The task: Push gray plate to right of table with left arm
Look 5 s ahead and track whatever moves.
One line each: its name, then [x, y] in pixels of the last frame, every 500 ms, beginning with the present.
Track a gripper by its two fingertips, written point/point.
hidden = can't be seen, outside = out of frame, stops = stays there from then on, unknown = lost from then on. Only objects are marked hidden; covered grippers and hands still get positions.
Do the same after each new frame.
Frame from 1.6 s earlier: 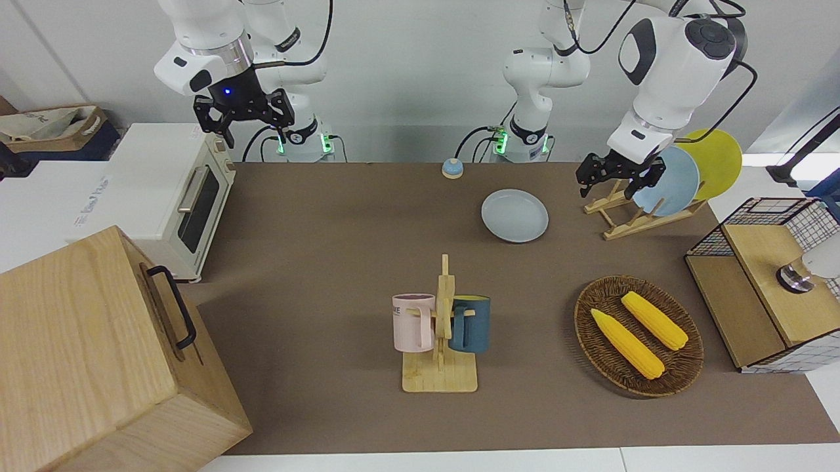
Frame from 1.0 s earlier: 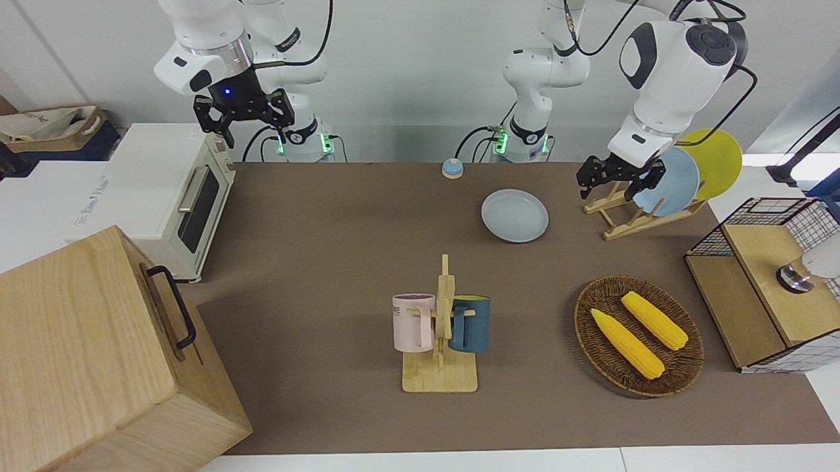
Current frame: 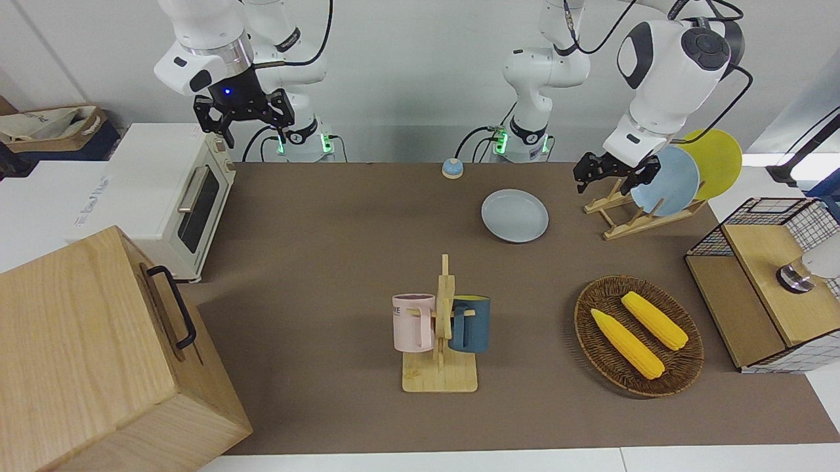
robot's left gripper: [582, 190]/[621, 191] [572, 187]/[610, 189] [555, 195]/[591, 197] [541, 202]/[574, 205] [537, 206]/[569, 209] [531, 212]/[563, 214] [527, 217]/[558, 220] [533, 221]/[546, 222] [538, 221]/[540, 221] [539, 221]/[540, 221] [528, 220]/[530, 220]

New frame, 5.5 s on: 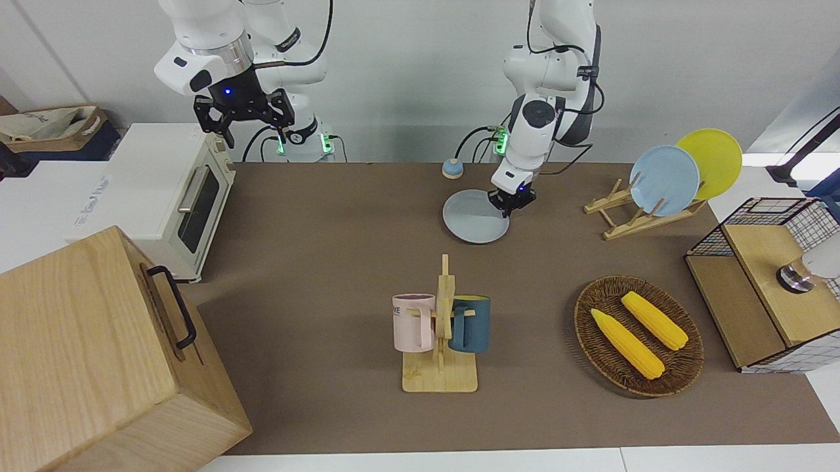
gray plate: [476, 216] [447, 211] [414, 210] [379, 214] [353, 219] [341, 222] stops
robot's left gripper: [504, 215]/[506, 215] [474, 209]/[475, 209] [439, 206]/[440, 206] [407, 208]/[408, 207] [382, 211]/[383, 211] [369, 213]/[370, 212] [365, 215]/[371, 213] [356, 219]/[382, 211] [363, 223]/[391, 211] [392, 217]/[424, 204] [437, 208]/[473, 195]

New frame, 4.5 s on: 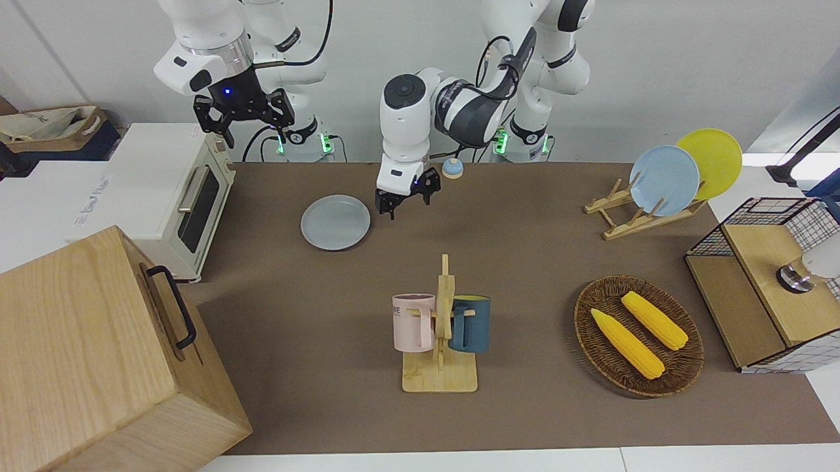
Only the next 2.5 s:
robot's left gripper: [395, 217]/[427, 203] [441, 207]/[477, 193] [502, 193]/[541, 183] [565, 186]/[608, 184] [608, 183]/[651, 181] [595, 183]/[636, 181]

